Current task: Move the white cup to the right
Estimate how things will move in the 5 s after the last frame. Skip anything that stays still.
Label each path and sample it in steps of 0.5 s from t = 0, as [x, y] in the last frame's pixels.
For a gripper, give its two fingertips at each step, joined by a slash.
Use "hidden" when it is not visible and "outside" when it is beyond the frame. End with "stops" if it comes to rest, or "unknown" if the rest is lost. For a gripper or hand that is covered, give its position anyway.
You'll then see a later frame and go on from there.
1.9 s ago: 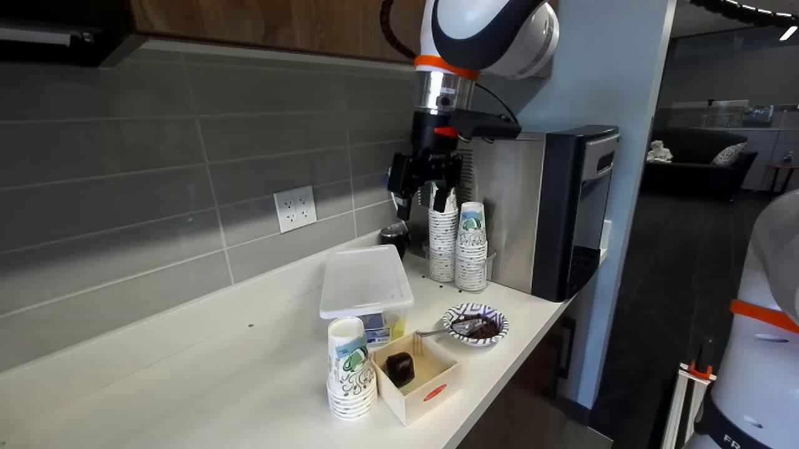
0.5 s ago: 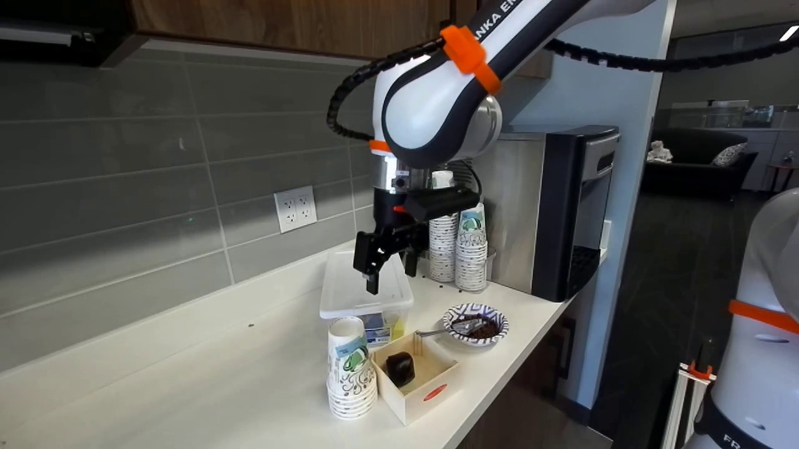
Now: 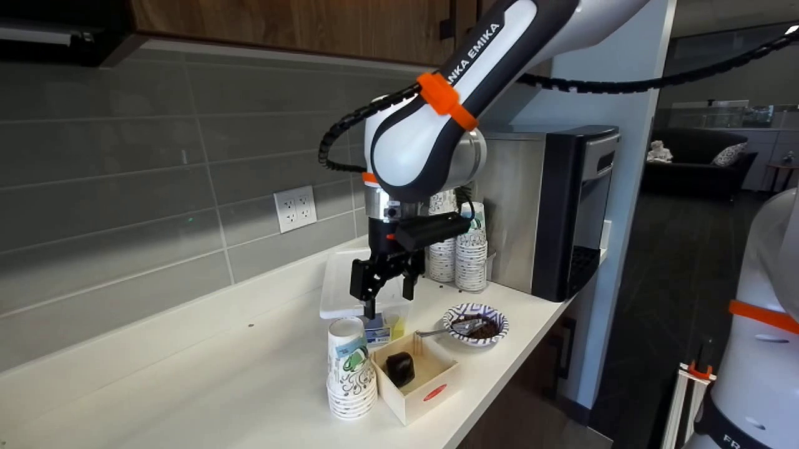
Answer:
white patterned paper cups: [350, 357] [350, 357] [351, 358] [352, 356] [347, 358] [335, 351] [333, 326] [335, 296] [358, 250] [418, 218] [449, 186]
short stack of paper cups: [351, 375] [351, 375] [352, 376] [352, 376] [347, 379] [336, 379] stops
gripper: [406, 298]/[371, 316] [395, 301]/[360, 319] [386, 307]/[359, 322] [369, 315]/[362, 319] [361, 320]/[360, 320] [348, 316]/[347, 317] [340, 291]/[339, 291] [349, 255]/[348, 256] [376, 209]/[375, 209] [444, 188]/[443, 188] [479, 166]/[478, 166]

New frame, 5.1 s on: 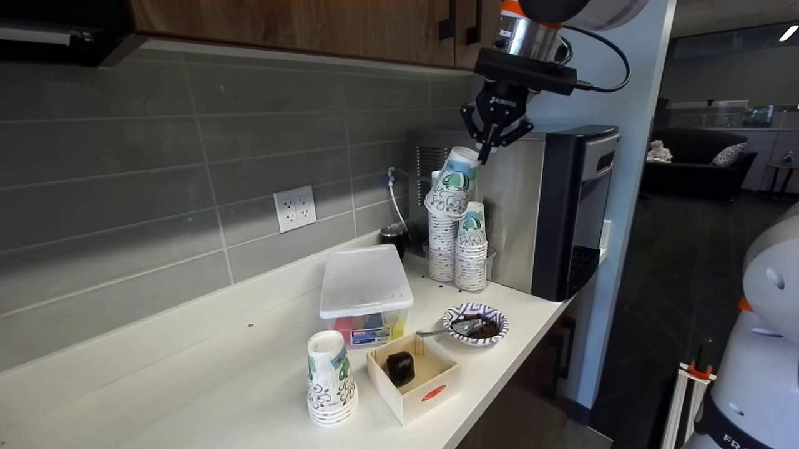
white patterned paper cups: [453, 182] [463, 165] [466, 160] [476, 166] [477, 176] [478, 180] [477, 181] [474, 182] stops
gripper: [482, 164]/[481, 163] [489, 143]/[488, 143] [488, 142]/[486, 142] [496, 147]/[495, 147] [495, 157]/[494, 157] [495, 160]/[494, 160] [492, 161]/[491, 161] [488, 164]/[487, 164] stops

